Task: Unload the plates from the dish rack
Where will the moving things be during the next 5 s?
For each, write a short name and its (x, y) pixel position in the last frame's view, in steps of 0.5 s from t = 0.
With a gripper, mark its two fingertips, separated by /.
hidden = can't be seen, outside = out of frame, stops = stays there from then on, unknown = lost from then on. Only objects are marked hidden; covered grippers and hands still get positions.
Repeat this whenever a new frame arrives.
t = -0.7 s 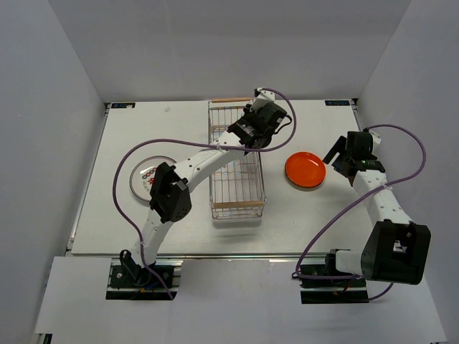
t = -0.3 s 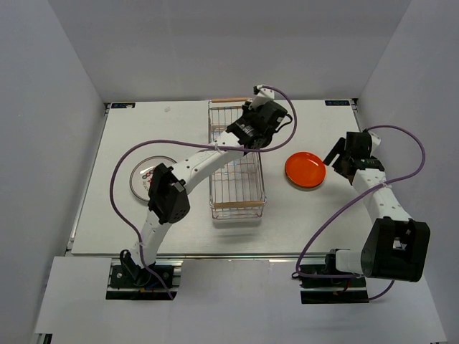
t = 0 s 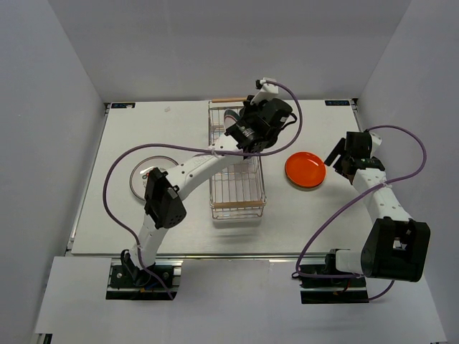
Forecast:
white plate with green and red rim: (240, 135) (238, 136) (237, 137) (236, 137) (232, 134) (212, 123) (170, 123) (160, 150) (157, 172) stops
robot's left gripper: (241, 111)/(241, 111) (227, 115)/(243, 116) (202, 119)/(225, 116) (214, 128)/(221, 127) (216, 125)/(217, 125) (203, 115)/(204, 115) (142, 121)/(143, 121) (133, 172)/(133, 172) (132, 179)/(135, 174) (132, 193)/(145, 173) (128, 173)/(144, 155)

